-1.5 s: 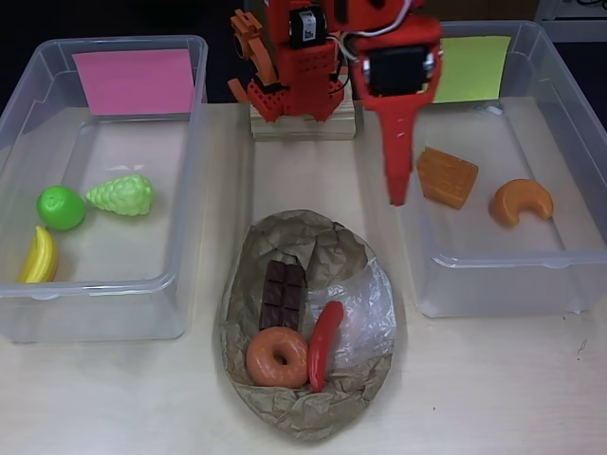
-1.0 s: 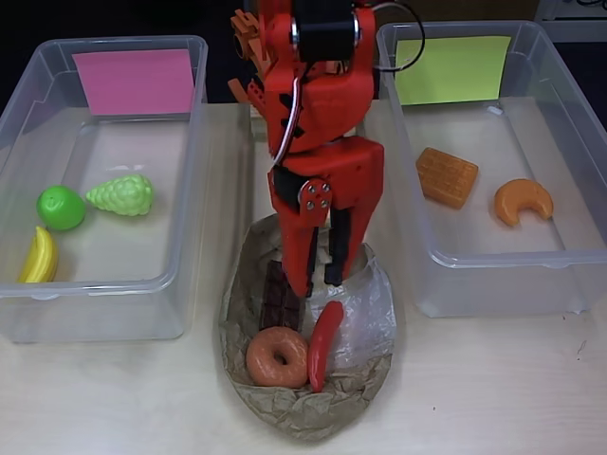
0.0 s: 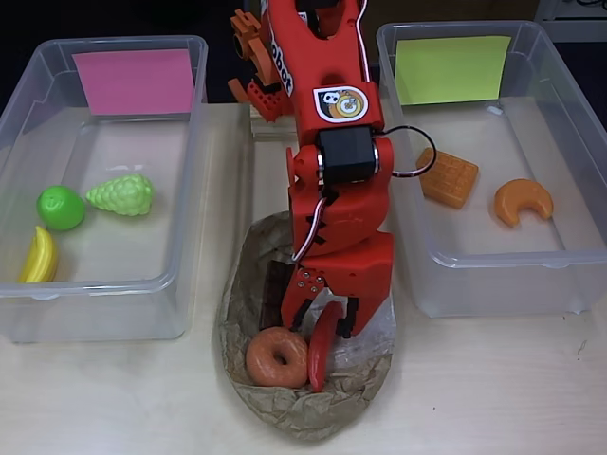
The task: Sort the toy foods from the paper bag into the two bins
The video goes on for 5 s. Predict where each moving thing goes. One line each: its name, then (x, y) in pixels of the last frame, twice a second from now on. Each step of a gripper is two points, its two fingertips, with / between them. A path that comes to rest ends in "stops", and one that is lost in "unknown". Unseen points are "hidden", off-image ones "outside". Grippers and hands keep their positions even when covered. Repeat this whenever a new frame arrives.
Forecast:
red toy chili pepper: (322, 344) (327, 325) (332, 305) (291, 237) (223, 221) (223, 214) (224, 208) (224, 207) (224, 206) (229, 206) (248, 205)
gripper: (351, 335)/(309, 331) (349, 341)/(342, 340) (343, 297)/(341, 297) (302, 227)/(302, 227) (215, 129)/(215, 129) (220, 148)/(214, 147) (270, 155)/(254, 149) (258, 199)/(226, 189) (254, 208)/(222, 198) (260, 206)/(228, 196) (276, 203)/(252, 196)

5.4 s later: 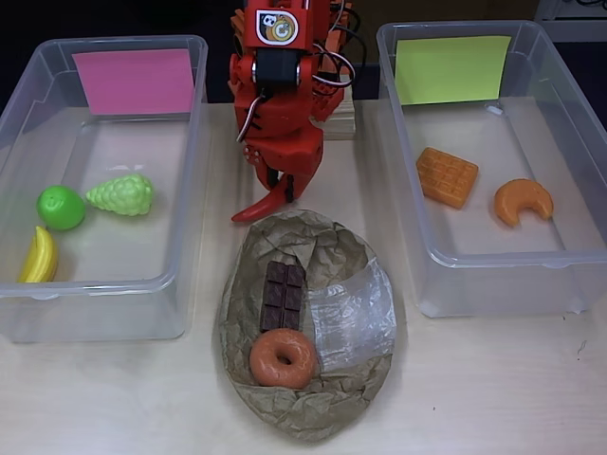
red toy chili pepper: (265, 204) (277, 151) (170, 114) (105, 115) (109, 142) (126, 165) (130, 165) (135, 165) stops
gripper: (291, 197)/(284, 194) (312, 147)/(305, 144) (229, 122)/(219, 121) (119, 120)/(113, 116) (156, 159)/(152, 155) (164, 170)/(147, 154) (117, 147)/(79, 120) (99, 153)/(31, 128) (233, 259)/(181, 268) (314, 324)/(243, 357) (330, 329)/(247, 370)

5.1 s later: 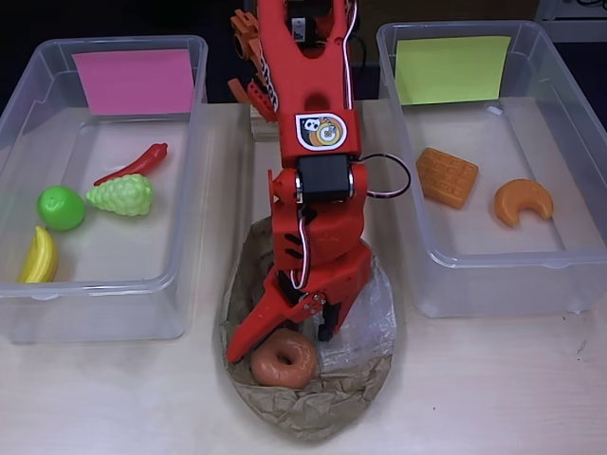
toy donut: (284, 359) (296, 359) (293, 340) (315, 230) (384, 117) (447, 120) (478, 187) (479, 234) (471, 238) stops
gripper: (329, 332)/(247, 372) (324, 346)/(265, 375) (320, 324)/(267, 347) (337, 220)/(276, 225) (416, 131)/(360, 121) (471, 111)/(419, 101) (508, 195)/(456, 199) (509, 238)/(452, 246) (517, 227)/(446, 239) (522, 152)/(457, 154) (422, 146)/(352, 143)

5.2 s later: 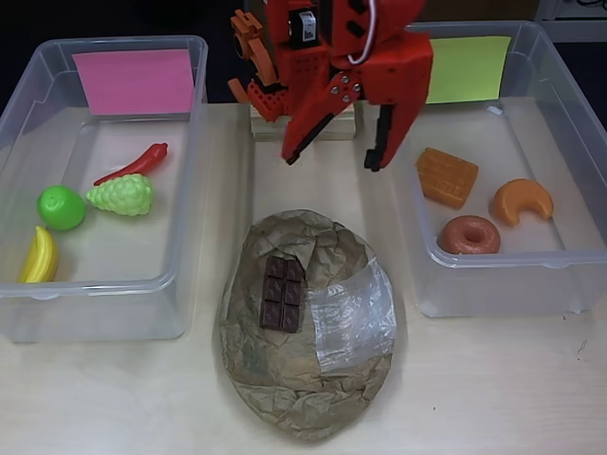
toy chocolate bar: (282, 294) (283, 297) (284, 299) (285, 303) (287, 306) (295, 304) (304, 261) (341, 177) (397, 103) (458, 89) (489, 91)
gripper: (377, 168)/(306, 169) (324, 245)/(256, 252) (317, 268)/(251, 272) (317, 288)/(254, 292) (321, 305)/(268, 308) (319, 303)/(290, 305) (322, 254)/(292, 255) (355, 181)/(324, 179) (410, 108)/(382, 102) (473, 100)/(447, 94) (500, 96)/(476, 95)

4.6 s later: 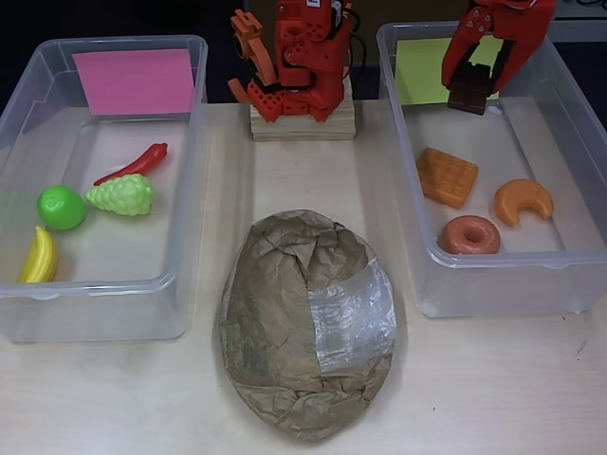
toy chocolate bar: (470, 88) (493, 92) (494, 113) (485, 134) (479, 148) stops
gripper: (482, 98)/(457, 93) (502, 97)/(479, 96) (508, 116)/(480, 116) (503, 137)/(469, 139) (502, 145)/(461, 148) (502, 110)/(459, 107) (496, 95)/(467, 89) (464, 101)/(464, 101) (383, 162)/(383, 162) (334, 201)/(334, 201) (308, 202)/(308, 202)

